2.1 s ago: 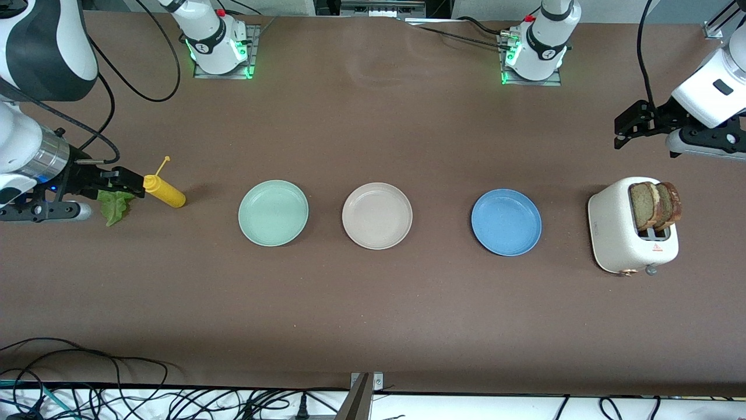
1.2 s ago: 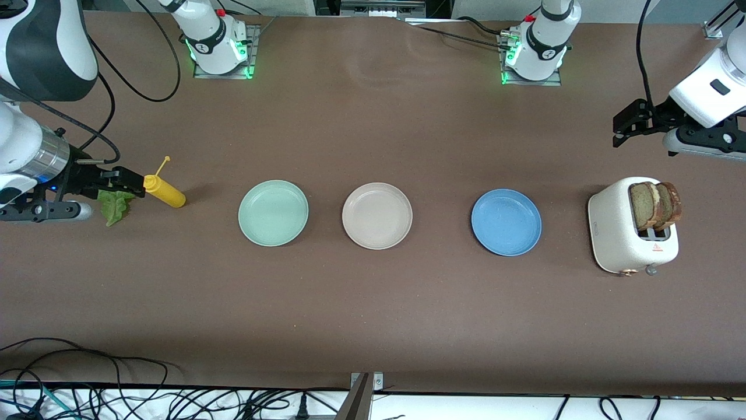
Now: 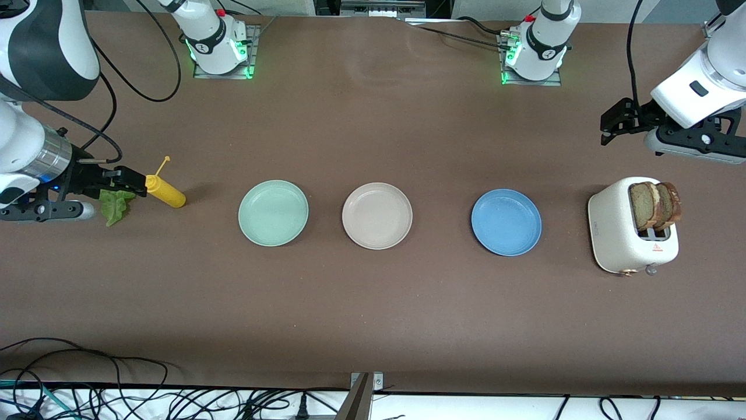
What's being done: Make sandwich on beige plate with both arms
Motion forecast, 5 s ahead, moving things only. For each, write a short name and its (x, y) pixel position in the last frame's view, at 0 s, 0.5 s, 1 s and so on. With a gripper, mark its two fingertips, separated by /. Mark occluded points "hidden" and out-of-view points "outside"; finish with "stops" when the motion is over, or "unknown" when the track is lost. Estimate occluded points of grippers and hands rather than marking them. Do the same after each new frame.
robot's left gripper: (605, 140)/(655, 150) (605, 140)/(655, 150) (605, 140)/(655, 150) (605, 140)/(655, 150) (605, 141)/(655, 150) (606, 141)/(656, 150) (607, 141)/(657, 150) (608, 141)/(658, 150) (610, 141)/(660, 150) (638, 148)/(688, 155) (647, 181)/(695, 187)

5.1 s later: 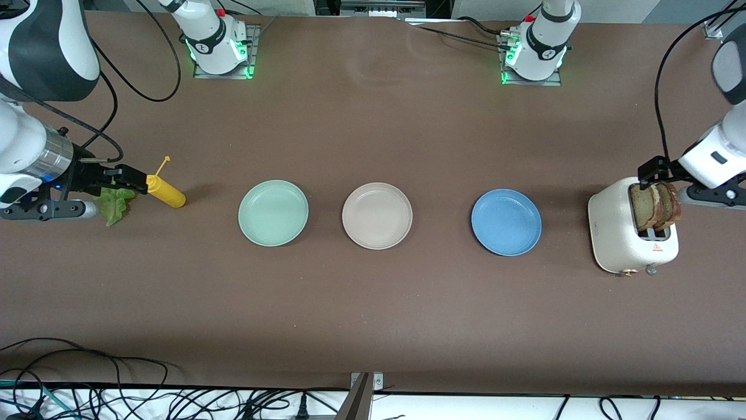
bread slice: (646, 207) (646, 207) (646, 207) (646, 207) (646, 207) (648, 206) (623, 205) (541, 191) (457, 181) (393, 182) (384, 195)
robot's left gripper: (643, 186)/(691, 191) (630, 198)/(673, 203) (636, 200)/(677, 205) (630, 202)/(657, 205) (644, 204)/(649, 204) (658, 201)/(663, 201) (642, 196)/(646, 197) (543, 180)/(547, 181) (455, 172)/(458, 174) (401, 182)/(404, 183) (392, 196)/(394, 198)
robot's right gripper: (101, 192)/(143, 190) (99, 192)/(142, 190) (88, 189)/(132, 189) (66, 185)/(109, 188) (51, 184)/(91, 190) (49, 185)/(86, 191) (61, 203)/(96, 208) (84, 200)/(115, 203) (94, 195)/(124, 197) (103, 196)/(127, 198) (112, 199)/(117, 199)

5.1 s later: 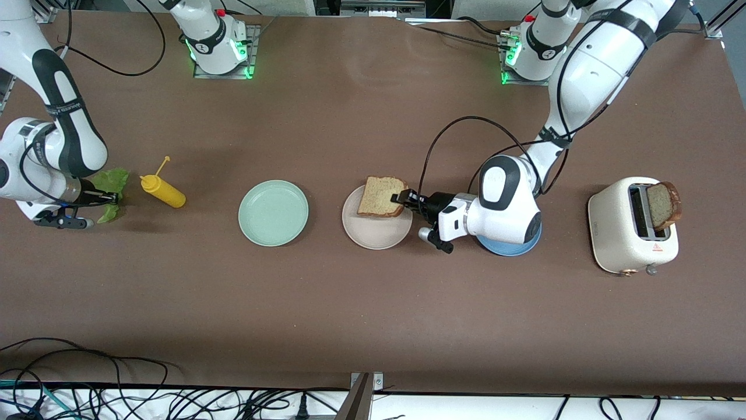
bread slice: (382, 197) (381, 204) (384, 211) stops
green lettuce leaf: (108, 192) (89, 199) (88, 189) (113, 175) (140, 170) (174, 163) (226, 164) (303, 177) (360, 188) (379, 196) (385, 206)
robot's left gripper: (392, 197)/(394, 199) (391, 205)/(394, 207) (395, 208)/(406, 220) (407, 206)/(426, 221) (445, 197)/(472, 213) (518, 191)/(551, 206) (584, 180)/(626, 192) (613, 172)/(660, 183) (628, 167)/(676, 178) stops
robot's right gripper: (111, 200)/(115, 200) (91, 208)/(95, 208) (84, 202)/(88, 202) (115, 186)/(119, 187) (137, 182)/(141, 183) (171, 175)/(175, 177) (225, 172)/(228, 174) (300, 190)/(302, 193) (353, 199)/(355, 202) (374, 207)/(375, 209) (375, 216)/(376, 219)

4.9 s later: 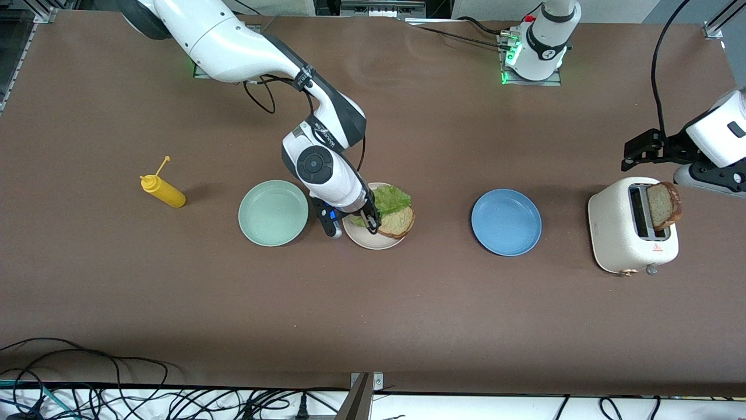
green lettuce leaf: (385, 204) (385, 213) (385, 216) stops
robot's left gripper: (625, 166)/(673, 178) (605, 164)/(652, 178) (597, 165)/(644, 179) (619, 165)/(668, 175) (628, 164)/(678, 174) (610, 170)/(656, 181) (591, 168)/(636, 182) (606, 171)/(653, 183) (624, 174)/(671, 183) stops
robot's right gripper: (375, 213)/(376, 216) (375, 224)/(377, 227) (375, 223)/(378, 229) (372, 212)/(383, 237) (341, 208)/(357, 236) (254, 188)/(286, 206) (161, 190)/(201, 196) (95, 184)/(138, 184) (84, 190)/(125, 186) (87, 200)/(125, 189) (95, 206)/(119, 179)

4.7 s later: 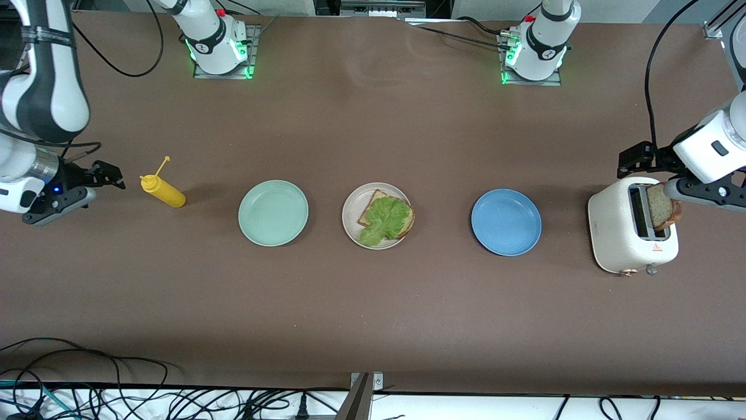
yellow mustard bottle: (163, 191) (163, 191) (163, 191) (163, 191) (163, 191) (167, 194) (180, 201) (195, 209) (229, 213) (261, 209) (291, 203)
robot's left gripper: (621, 173)/(667, 183) (620, 176)/(666, 184) (644, 185)/(690, 190) (654, 188)/(700, 191) (650, 188)/(695, 192) (638, 188)/(684, 194) (639, 188)/(686, 194) (639, 188)/(685, 194) stops
robot's right gripper: (87, 204)/(121, 186) (101, 209)/(120, 179) (118, 203)/(129, 172) (131, 199)/(140, 169) (149, 202)/(156, 172) (162, 204)/(168, 177) (173, 200)/(175, 190) (202, 216)/(203, 210) (228, 219)/(228, 217) (258, 216)/(258, 214) (291, 205)/(291, 203)

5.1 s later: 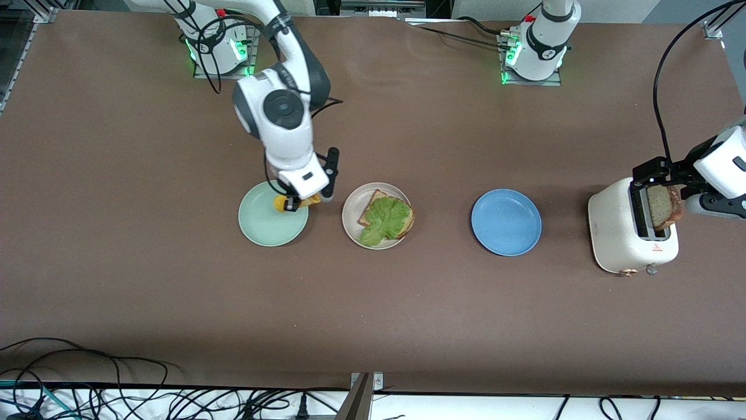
bread slice: (664, 205) (664, 205) (664, 205) (664, 205) (664, 205) (664, 205) (664, 205) (663, 205) (664, 205) (658, 203) (606, 199)
yellow mustard bottle: (296, 201) (316, 196) (322, 210) (326, 216) (300, 214) (259, 214) (223, 200) (178, 191) (151, 187) (152, 193) (154, 195)
robot's left gripper: (634, 187)/(680, 194) (634, 187)/(681, 194) (634, 187)/(681, 194) (634, 188)/(680, 194) (645, 204)/(691, 209) (659, 210)/(702, 215) (654, 210)/(692, 215) (654, 209)/(675, 212) (670, 209)/(675, 210) (676, 201)/(681, 202) (615, 199)/(619, 200)
robot's right gripper: (296, 203)/(296, 201) (314, 200)/(313, 198) (319, 214)/(319, 213) (324, 219)/(324, 217) (305, 218)/(305, 216) (258, 218)/(259, 216) (219, 204)/(219, 202) (171, 194)/(171, 192) (155, 190)/(155, 189) (158, 197)/(158, 196) (161, 199)/(161, 197)

